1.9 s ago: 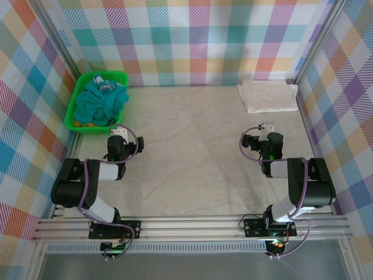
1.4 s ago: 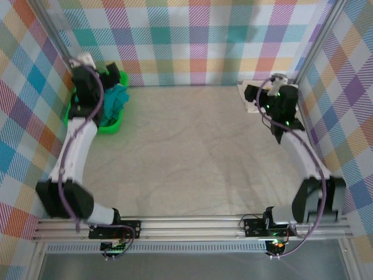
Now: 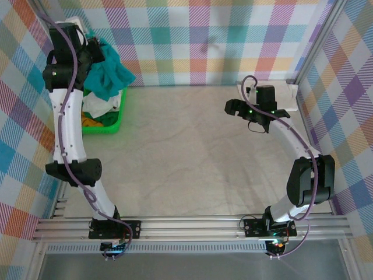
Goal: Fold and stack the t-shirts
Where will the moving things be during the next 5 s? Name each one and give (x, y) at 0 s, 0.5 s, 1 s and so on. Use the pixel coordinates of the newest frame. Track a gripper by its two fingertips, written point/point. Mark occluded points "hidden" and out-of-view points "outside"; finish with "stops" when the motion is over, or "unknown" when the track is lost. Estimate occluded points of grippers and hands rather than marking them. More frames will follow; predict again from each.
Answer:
teal t-shirt: (106, 70) (167, 87) (202, 125) (202, 131) (202, 131) (202, 134) (196, 135) (189, 126) (202, 129) (206, 134) (201, 136)
robot's left gripper: (94, 46)/(94, 46) (168, 56)/(168, 56) (175, 105)/(188, 104) (194, 148)/(205, 149) (201, 162)/(202, 162) (187, 144)/(187, 144) (129, 111)/(129, 111) (114, 102)/(114, 102) (104, 98)/(104, 98) (132, 96)/(132, 96) (140, 111)/(141, 112)
robot's right gripper: (227, 107)/(243, 111) (237, 103)/(255, 109) (237, 108)/(254, 114) (222, 129)/(234, 133) (221, 127)/(227, 130) (227, 123)/(227, 123) (256, 101)/(256, 101) (275, 102)/(275, 102) (319, 98)/(319, 99) (284, 79)/(284, 79) (231, 93)/(235, 93)

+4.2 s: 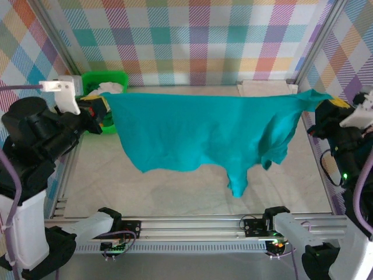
teal t-shirt: (209, 132) (204, 134) (199, 136) (197, 137) (197, 137) (197, 137) (197, 137) (195, 139) stops
robot's left gripper: (104, 96)/(104, 96) (141, 112)/(141, 112) (133, 98)/(142, 99) (135, 126)/(145, 124) (136, 161)/(146, 158) (129, 169)/(139, 164) (129, 182)/(137, 177) (130, 181)/(131, 181) (130, 181)/(131, 181) (131, 175)/(131, 175) (131, 171)/(131, 171)
robot's right gripper: (326, 94)/(326, 94) (254, 91)/(254, 91) (224, 78)/(232, 78) (233, 114)/(242, 116) (230, 144)/(238, 147) (239, 154)/(248, 158) (245, 181)/(251, 188) (243, 183)/(248, 189) (244, 185)/(249, 192) (245, 184)/(251, 191) (243, 187)/(250, 194)

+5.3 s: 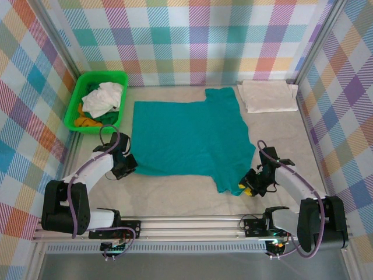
teal t-shirt: (195, 139) (194, 139) (194, 138) (194, 133) (193, 129) (192, 127) stops
robot's left gripper: (131, 171)/(131, 171) (129, 170)/(129, 170) (127, 170)/(127, 170) (129, 160)/(129, 159) (128, 148)/(128, 148) (128, 141)/(128, 141) (130, 138)/(130, 138) (124, 125)/(133, 120) (137, 144)/(144, 140) (144, 146)/(150, 143) (143, 146)/(150, 143)
robot's right gripper: (240, 187)/(244, 191) (247, 181)/(247, 181) (253, 174)/(253, 175) (249, 152)/(249, 152) (246, 137)/(246, 137) (246, 127)/(246, 127) (242, 123)/(242, 123) (239, 99)/(243, 103) (227, 142)/(232, 146) (220, 144)/(224, 148) (223, 138)/(223, 138)

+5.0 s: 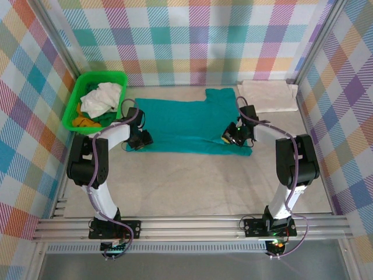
teal t-shirt: (191, 124) (191, 124) (191, 124) (191, 124) (191, 124) (191, 124) (191, 124) (191, 124) (193, 128) (196, 135) (198, 140)
robot's left gripper: (143, 146)/(150, 143) (143, 148)/(149, 145) (142, 148)/(148, 146) (141, 148)/(148, 146) (142, 148)/(148, 146) (141, 149)/(147, 146) (141, 149)/(147, 146) (141, 147)/(147, 145) (141, 155)/(146, 152) (153, 176)/(158, 174) (152, 167)/(158, 165)
robot's right gripper: (223, 138)/(223, 138) (219, 124)/(219, 124) (210, 115)/(213, 116) (222, 125)/(226, 127) (230, 131)/(235, 136) (232, 124)/(233, 124) (231, 117)/(235, 120) (232, 128)/(234, 129) (233, 139)/(235, 140) (243, 141)/(245, 143) (220, 116)/(225, 117)

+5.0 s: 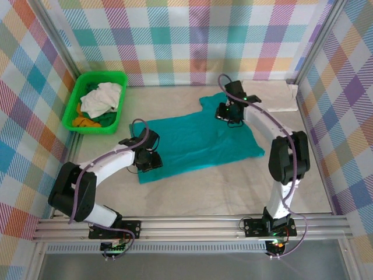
robot's right gripper: (219, 116)/(225, 118) (218, 130)/(225, 131) (220, 132)/(220, 133) (217, 131)/(218, 131) (216, 125)/(223, 125) (218, 129)/(224, 129) (220, 128)/(220, 128) (213, 124)/(215, 124) (219, 133)/(220, 133) (213, 132)/(213, 132) (212, 130)/(212, 130)

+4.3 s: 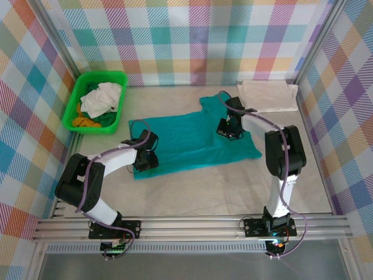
teal t-shirt: (196, 139) (198, 142) (200, 145) stops
robot's left gripper: (146, 167)/(153, 165) (145, 167)/(151, 165) (145, 169)/(151, 167) (140, 156)/(148, 153) (138, 123)/(146, 120) (136, 123)/(145, 119) (138, 122)/(138, 122) (143, 119)/(144, 119) (143, 114)/(143, 114) (143, 118)/(143, 118) (142, 115)/(142, 115)
robot's right gripper: (221, 134)/(221, 134) (211, 130)/(211, 131) (219, 137)/(219, 137) (225, 134)/(226, 136) (223, 103)/(228, 106) (226, 107)/(232, 111) (228, 107)/(235, 111) (237, 99)/(244, 104) (236, 99)/(243, 102) (232, 103)/(239, 106) (232, 104)/(232, 104)

